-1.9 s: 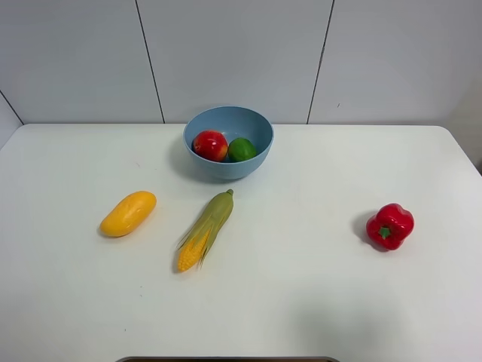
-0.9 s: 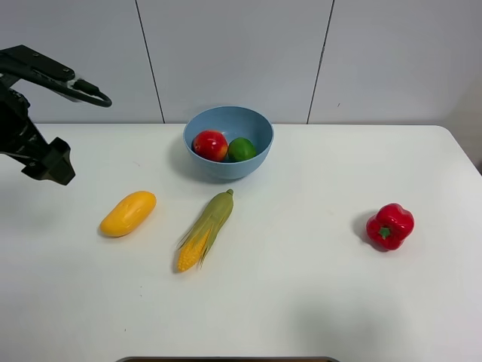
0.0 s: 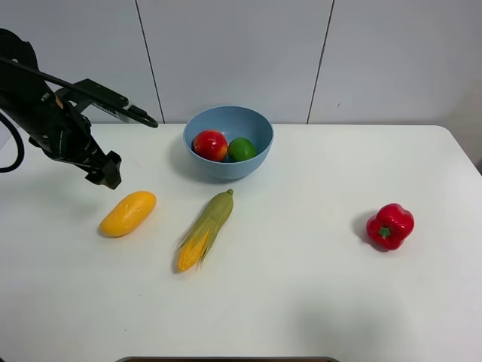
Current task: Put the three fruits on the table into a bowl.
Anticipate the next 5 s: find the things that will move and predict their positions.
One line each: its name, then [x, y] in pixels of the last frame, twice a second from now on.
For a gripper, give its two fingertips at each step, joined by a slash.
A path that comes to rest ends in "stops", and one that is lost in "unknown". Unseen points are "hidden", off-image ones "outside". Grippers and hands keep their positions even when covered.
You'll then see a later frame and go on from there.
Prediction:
yellow mango: [128, 213] [128, 213] [128, 213] [128, 213] [128, 213] [128, 213] [129, 216] [129, 216] [123, 198] [117, 179] [112, 154]
black robot gripper: [114, 187]/[96, 181] [137, 208]/[121, 201] [142, 217]/[119, 204] [146, 225]/[115, 205] [147, 233]/[115, 209] [147, 233]/[117, 210] [143, 230]/[122, 210] [142, 229]/[122, 210] [138, 212]/[116, 193] [134, 194]/[110, 176] [131, 170]/[104, 152]

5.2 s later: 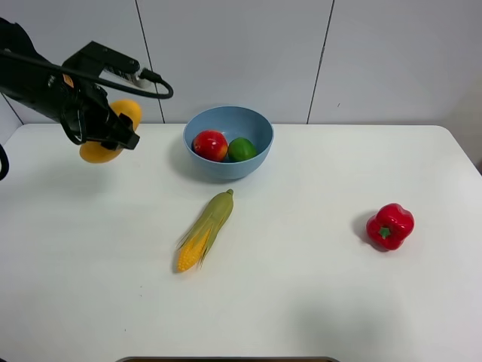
yellow mango: [111, 131] [137, 91] [169, 69] [199, 83] [206, 111] [215, 122] [220, 126] [228, 127] [233, 126] stops
black robot gripper: [132, 147]/[103, 129] [157, 107]/[129, 88] [189, 85]/[162, 67] [217, 99]/[192, 81] [223, 127]/[199, 108] [231, 137]/[208, 118] [234, 142]/[213, 123] [238, 141]/[220, 123] [242, 141]/[222, 122] [239, 124]/[222, 117] [207, 87]/[190, 86]

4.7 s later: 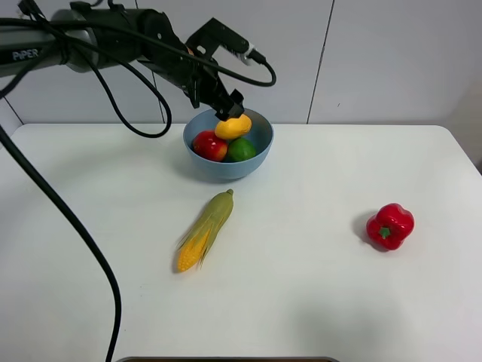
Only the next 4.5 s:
black robot gripper: [238, 115]/[222, 115] [183, 65]/[164, 64] [90, 26]/[64, 18] outside outside outside outside outside outside outside

